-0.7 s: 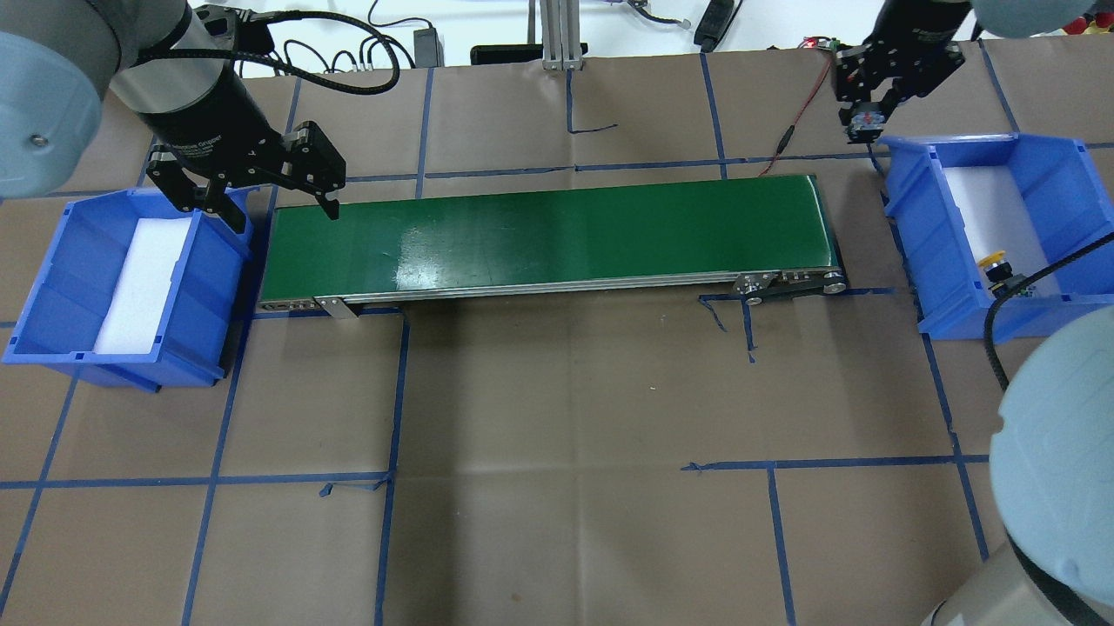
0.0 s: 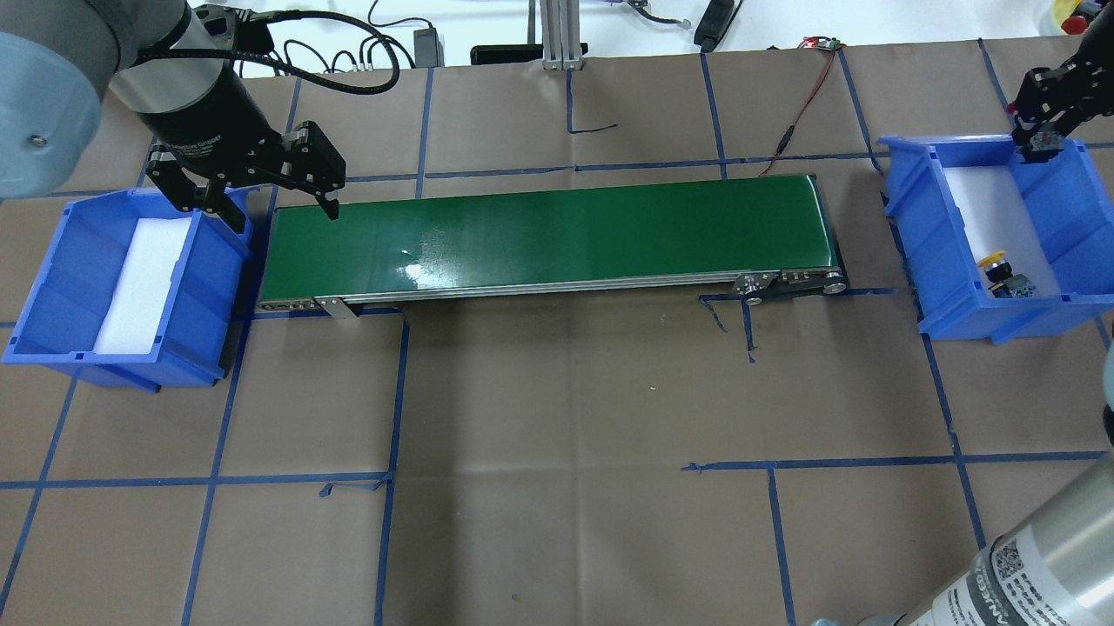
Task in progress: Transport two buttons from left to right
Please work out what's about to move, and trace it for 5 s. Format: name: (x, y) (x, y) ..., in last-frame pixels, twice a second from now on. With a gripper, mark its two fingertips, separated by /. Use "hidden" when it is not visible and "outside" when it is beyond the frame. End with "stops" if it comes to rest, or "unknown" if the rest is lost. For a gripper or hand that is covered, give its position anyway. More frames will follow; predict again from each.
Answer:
red-capped push button: (1039, 141) (1017, 164) (994, 187) (973, 208) (970, 206) stops
robot's right gripper: (1020, 137)/(1052, 135) (992, 177)/(1021, 176) (968, 201)/(995, 200) (957, 204)/(993, 203) (962, 184)/(1022, 182) (976, 140)/(1044, 137) (854, 113)/(935, 112) (705, 151)/(792, 143) (714, 201)/(803, 193) (742, 201)/(832, 197) (743, 198)/(833, 194)

